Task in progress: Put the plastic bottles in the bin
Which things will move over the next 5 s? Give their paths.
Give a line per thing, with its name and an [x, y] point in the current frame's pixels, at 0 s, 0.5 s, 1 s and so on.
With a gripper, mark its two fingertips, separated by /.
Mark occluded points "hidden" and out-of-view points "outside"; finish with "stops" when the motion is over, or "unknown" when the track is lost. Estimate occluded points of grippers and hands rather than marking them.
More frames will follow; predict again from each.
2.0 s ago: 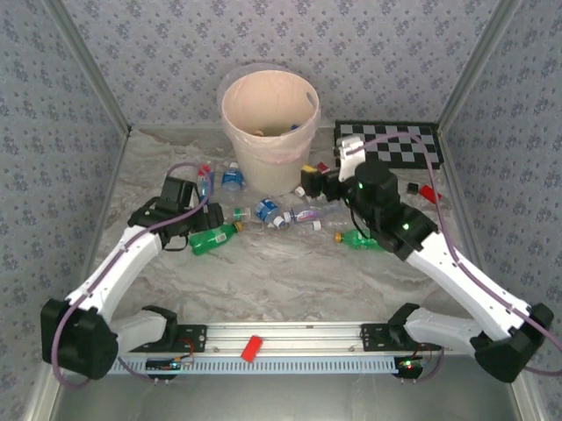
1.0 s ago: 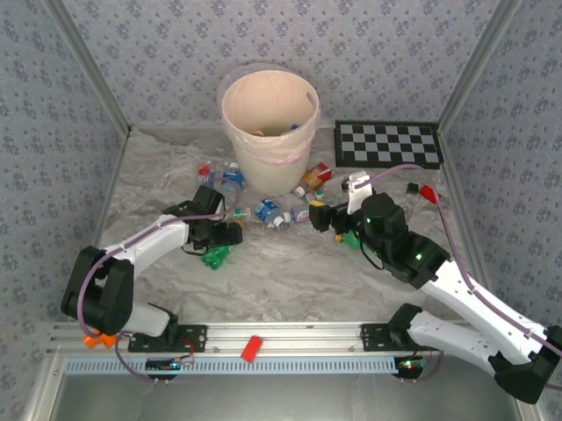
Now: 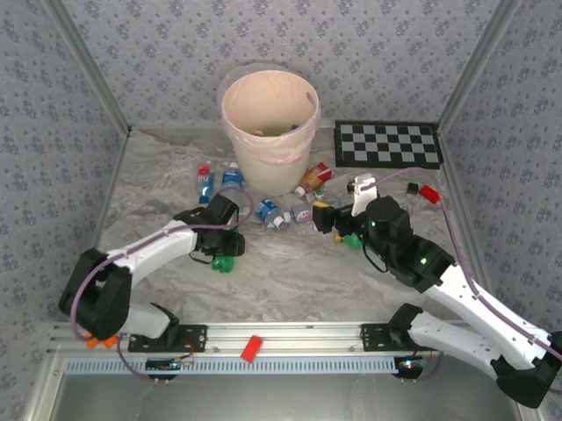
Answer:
green bottle with yellow cap: [227, 248] [222, 205] [247, 118] [256, 80] [256, 77] [261, 117] hidden hidden hidden hidden hidden
robot's left gripper: [221, 249]/[237, 249] [217, 203]/[235, 202] [239, 118]/[259, 118] [244, 76]/[263, 75] [247, 76]/[266, 74] [243, 76]/[275, 72] [242, 76]/[274, 71] [245, 109]/[279, 108] [222, 170]/[254, 169] [211, 207]/[241, 206] [208, 219]/[236, 216]
robot's right gripper: [317, 203]/[351, 193] [319, 202]/[352, 193] [322, 206]/[355, 196] [323, 208]/[357, 199] [327, 209]/[361, 200] [326, 210]/[360, 200] [327, 210]/[362, 201] [343, 210]/[379, 208] [367, 225]/[393, 240] [370, 231]/[384, 254] [373, 225]/[381, 248]

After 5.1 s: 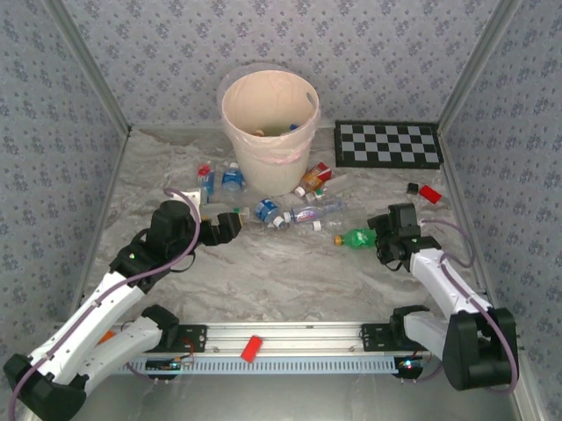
green bottle with yellow cap: [364, 239] [364, 238] [365, 240] [376, 239] [392, 203] [350, 123] [292, 65] [282, 87] [272, 110] [264, 128] [266, 129]
robot's left gripper: [207, 219]/[236, 217] [207, 220]/[235, 217] [206, 220]/[235, 217] [205, 221]/[233, 217] [203, 223]/[232, 219] [200, 217]/[230, 214] [192, 222]/[222, 219] [185, 228]/[215, 225] stops
robot's right gripper: [373, 225]/[380, 248] [368, 227]/[374, 249] [368, 231]/[372, 248] [382, 228]/[386, 244] [396, 191]/[404, 204] [345, 112]/[362, 119] [287, 55]/[306, 58] [267, 58]/[286, 59] [256, 61]/[291, 59] [255, 62]/[290, 60] [258, 66]/[294, 64]

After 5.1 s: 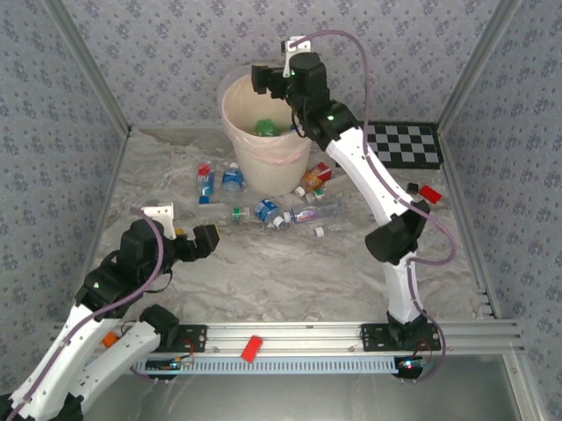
clear bottle with green neck band: [220, 214] [220, 214] [220, 214] [220, 214] [220, 214] [219, 215] [218, 218] [209, 206] [203, 170] [219, 119] [241, 68]
robot's left gripper: [183, 231]/[214, 228] [193, 229]/[222, 220] [195, 231]/[221, 212] [200, 225]/[218, 200] [201, 220]/[212, 195] [204, 225]/[215, 202] [206, 222]/[214, 205] [197, 215]/[205, 197] [186, 174]/[197, 157] [197, 113]/[215, 100] [223, 55]/[244, 48]
robot's right gripper: [261, 67]/[298, 65] [303, 109]/[340, 108] [338, 172]/[371, 171] [334, 197]/[364, 191] [329, 206]/[358, 199] [330, 206]/[359, 200] [330, 206]/[359, 200] [329, 207]/[358, 201] [329, 206]/[358, 200] stops

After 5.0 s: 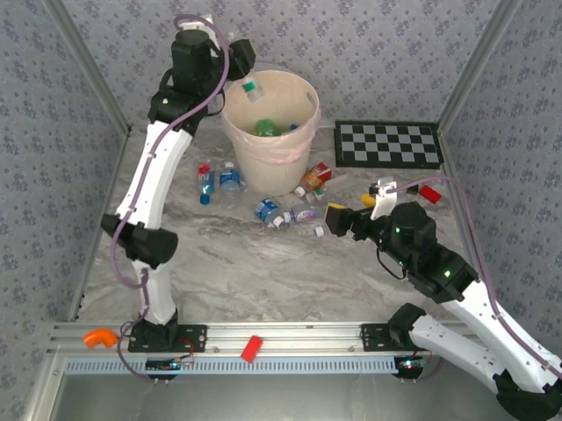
clear bottle with green neck band: [241, 68] [256, 75] [263, 77] [249, 129] stops
clear bottle with white cap: [342, 225] [342, 225] [342, 225] [342, 225] [342, 225] [342, 225] [342, 225] [344, 225] [348, 225] [357, 199] [338, 148]
robot's left gripper: [223, 54]/[244, 47] [244, 61]/[264, 59] [246, 61]/[272, 59] [243, 61]/[276, 59] [237, 70]/[270, 65] [226, 118]/[258, 113] [210, 177]/[238, 172] [196, 192]/[224, 187] [195, 196]/[223, 191] stops
robot's right gripper: [330, 204]/[361, 197] [332, 204]/[364, 197] [332, 207]/[365, 199] [331, 208]/[364, 200] [327, 209]/[361, 204] [348, 205]/[372, 216] [341, 212]/[357, 229] [341, 213]/[354, 233] [342, 216]/[352, 231] [358, 193]/[369, 206] [337, 134]/[354, 139]

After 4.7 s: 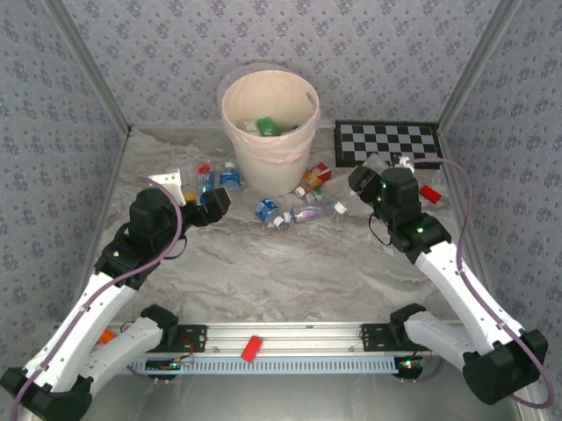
clear bottle with white cap: [362, 182] [322, 125] [289, 87] [277, 88] [281, 105] [285, 119] stops
robot's left gripper: [195, 196]/[224, 191] [188, 201]/[217, 195] [177, 211]/[205, 205] [172, 219]/[200, 213] [171, 220]/[200, 213] [171, 220]/[200, 213] [174, 221]/[202, 215] [193, 218]/[220, 213] [218, 220]/[246, 218] [225, 218]/[254, 218] [223, 216]/[252, 217]
robot's right gripper: [358, 172]/[371, 182] [312, 111]/[331, 114] [278, 70]/[299, 71] [260, 71]/[281, 69] [253, 74]/[288, 69] [252, 77]/[288, 72] [259, 87]/[295, 81] [309, 116]/[344, 123] [342, 175]/[363, 192] [328, 191]/[341, 212] [322, 202]/[330, 221]

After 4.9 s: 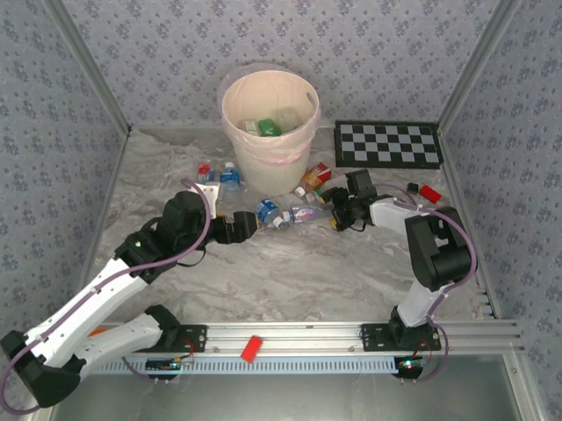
clear bottle with purple label: [313, 212] [320, 206] [327, 199] [335, 157] [344, 105] [305, 85] [281, 106] [274, 113] [274, 126] [274, 131] [274, 132]
robot's left gripper: [224, 216]/[253, 217] [220, 216]/[249, 217] [220, 216]/[249, 217] [218, 215]/[247, 216] [210, 210]/[240, 210] [203, 212]/[233, 211] [197, 214]/[227, 213] stops
robot's right gripper: [323, 201]/[331, 220] [322, 204]/[328, 220] [333, 194]/[338, 208] [373, 150]/[381, 164] [369, 85]/[384, 94] [305, 60]/[323, 61] [272, 96]/[288, 90] [266, 107]/[282, 100] [260, 112]/[289, 97] [260, 112]/[290, 97] [270, 106]/[303, 93]

